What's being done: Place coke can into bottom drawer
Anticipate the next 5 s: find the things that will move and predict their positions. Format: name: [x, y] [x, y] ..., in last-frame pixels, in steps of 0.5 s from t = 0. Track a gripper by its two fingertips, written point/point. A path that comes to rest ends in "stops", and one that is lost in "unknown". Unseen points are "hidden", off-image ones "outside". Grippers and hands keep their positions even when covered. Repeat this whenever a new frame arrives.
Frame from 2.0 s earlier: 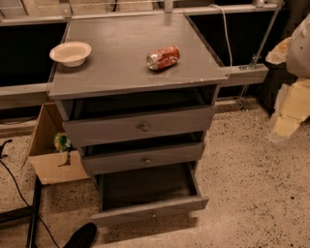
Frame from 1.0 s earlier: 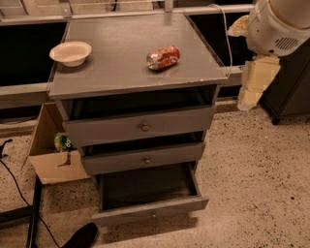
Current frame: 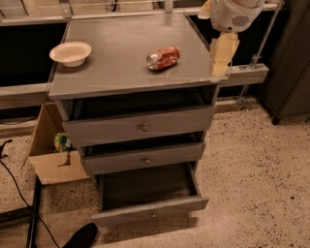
robot gripper: [216, 79]/[199, 16] [212, 75]/[192, 13] [204, 70]/[182, 10] [195, 66]/[169, 11] [180, 62]/[153, 13] [180, 64]/[154, 17] [180, 69]/[155, 24] [179, 70]/[154, 27] [175, 73]/[151, 35] [174, 72]/[153, 39] [169, 66]/[157, 47]

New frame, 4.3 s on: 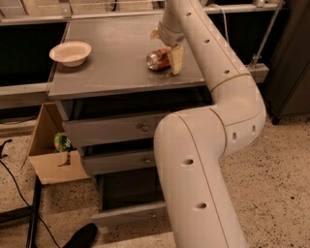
red coke can: [163, 58] [162, 58] [162, 58] [162, 57] [164, 48] [169, 38] [173, 37] [176, 38] [178, 37] [180, 36] [181, 33]
robot gripper: [175, 74]/[151, 36] [171, 68]/[156, 45] [170, 66]/[158, 47] [170, 66]/[159, 46] [174, 58]/[162, 38] [179, 48]/[168, 27] [184, 49]/[172, 26] [186, 51]/[175, 28] [188, 50]/[178, 26] [191, 50]/[181, 25] [192, 50]/[183, 23]

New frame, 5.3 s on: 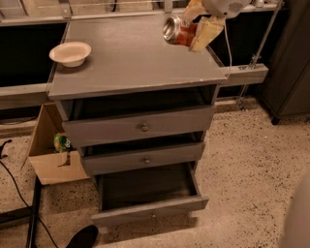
red coke can: [182, 32] [176, 60] [170, 88] [167, 111] [170, 123] [172, 136] [171, 149] [170, 157] [170, 159] [169, 164] [168, 168]
robot gripper: [193, 50]/[185, 20] [186, 77]/[179, 49] [179, 103]/[173, 78] [175, 125]/[170, 101] [177, 137]/[171, 113] [179, 149]/[172, 125] [178, 161]/[172, 139] [177, 169]/[171, 147] [177, 170]/[171, 149] [175, 174]/[170, 154] [174, 179]/[169, 159]

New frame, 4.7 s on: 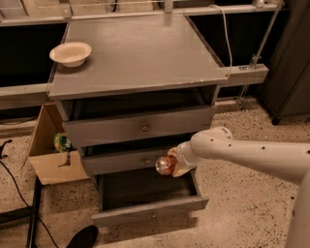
red coke can: [169, 165] [167, 170] [166, 175] [165, 178] [166, 179] [166, 181] [166, 183] [165, 185] [163, 186] stops
robot gripper: [175, 176]/[170, 155] [173, 180]/[168, 161] [172, 185]/[167, 166] [171, 187]/[166, 169] [171, 188]/[167, 170] [172, 190]/[167, 172] [172, 191]/[167, 174] [171, 193]/[166, 176] [168, 193]/[164, 178] stops

